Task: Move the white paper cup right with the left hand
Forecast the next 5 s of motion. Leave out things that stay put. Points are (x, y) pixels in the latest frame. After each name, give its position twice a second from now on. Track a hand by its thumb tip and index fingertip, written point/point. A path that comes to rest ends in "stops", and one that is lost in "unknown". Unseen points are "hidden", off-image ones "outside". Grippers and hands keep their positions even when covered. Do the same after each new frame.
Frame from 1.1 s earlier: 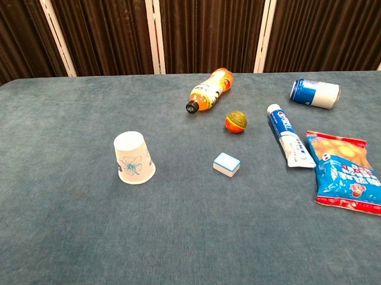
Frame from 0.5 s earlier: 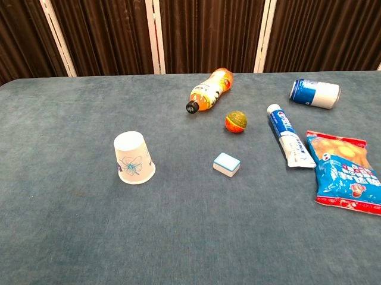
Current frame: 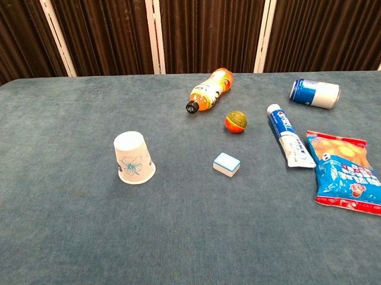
white paper cup with flower print: (135, 158) (135, 158) (135, 158) (135, 158) (135, 156) (144, 147) (174, 132) (213, 134) (227, 149) stops
left five-fingered robot hand: outside (32, 128)/(61, 59) (97, 148)/(124, 97) (118, 154)/(141, 111) (125, 155)/(143, 120) (136, 145)/(151, 111) (166, 130)/(181, 95) (209, 132)/(222, 97) (224, 150)/(238, 112) (219, 164)/(245, 104) (142, 135)/(169, 64)

